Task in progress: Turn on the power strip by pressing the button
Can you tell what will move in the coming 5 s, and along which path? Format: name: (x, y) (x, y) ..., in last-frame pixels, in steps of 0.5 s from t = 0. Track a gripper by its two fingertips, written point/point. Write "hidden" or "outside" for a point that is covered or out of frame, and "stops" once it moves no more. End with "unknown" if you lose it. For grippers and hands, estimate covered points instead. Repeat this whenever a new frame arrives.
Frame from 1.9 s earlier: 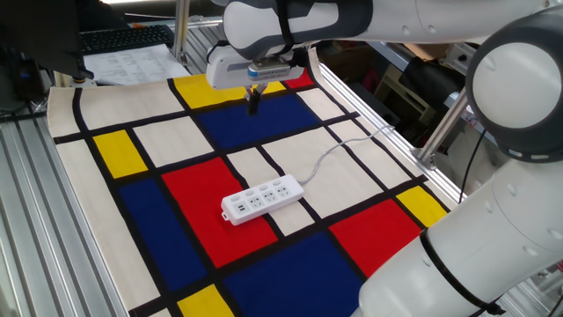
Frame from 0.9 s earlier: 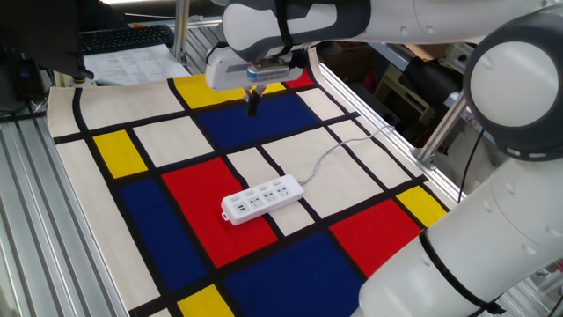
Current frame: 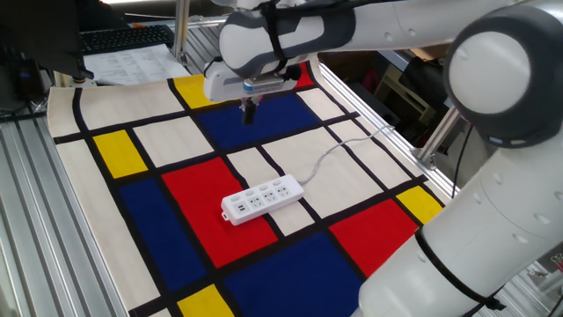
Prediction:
robot gripper: (245, 124)/(250, 123) (247, 135)/(251, 134) (251, 152)/(255, 151) (253, 155)/(257, 154) (255, 157)/(259, 156) (258, 160)/(262, 159) (261, 164)/(265, 163) (263, 167)/(267, 166) (263, 168)/(267, 167) (263, 169)/(267, 168) (266, 174)/(270, 173)

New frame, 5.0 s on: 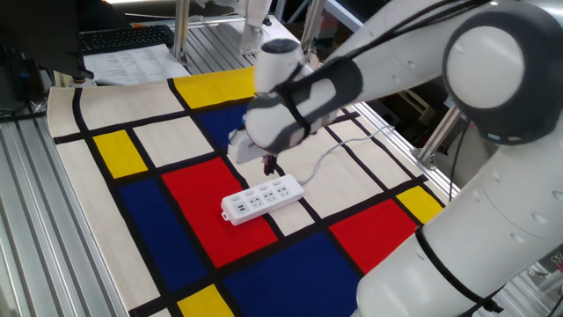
robot gripper: (266, 174)/(270, 173) (283, 175)/(288, 174) (285, 179)/(289, 178) (282, 180)/(285, 179) (279, 180)/(283, 179) (278, 180)/(282, 179) (279, 181)/(282, 180) (278, 183)/(282, 182) stops

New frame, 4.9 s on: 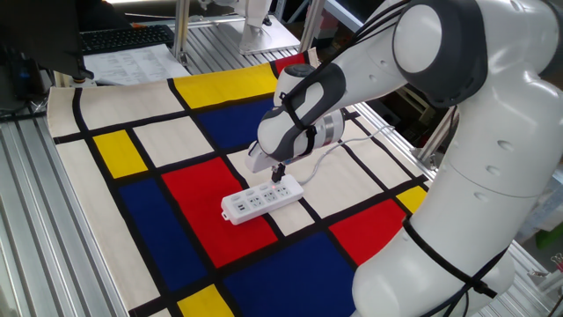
robot gripper: (274, 182)/(277, 181) (274, 181)/(278, 180) (277, 183)/(281, 182) (281, 183)/(284, 182) (281, 184)/(284, 183) (280, 188)/(283, 187) (278, 187)/(281, 186) (278, 186)/(281, 185) (283, 195)/(287, 194) (284, 198)/(288, 197) (286, 183)/(289, 182)

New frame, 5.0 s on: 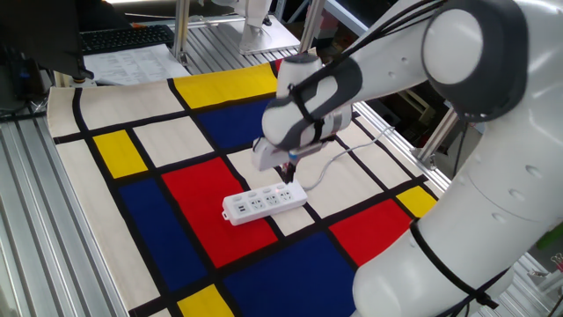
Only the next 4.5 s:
robot gripper: (286, 183)/(289, 182) (287, 176)/(290, 175) (281, 147)/(286, 146) (281, 144)/(285, 144) (278, 136)/(282, 135) (274, 138)/(278, 137) (276, 136)/(281, 135) stops

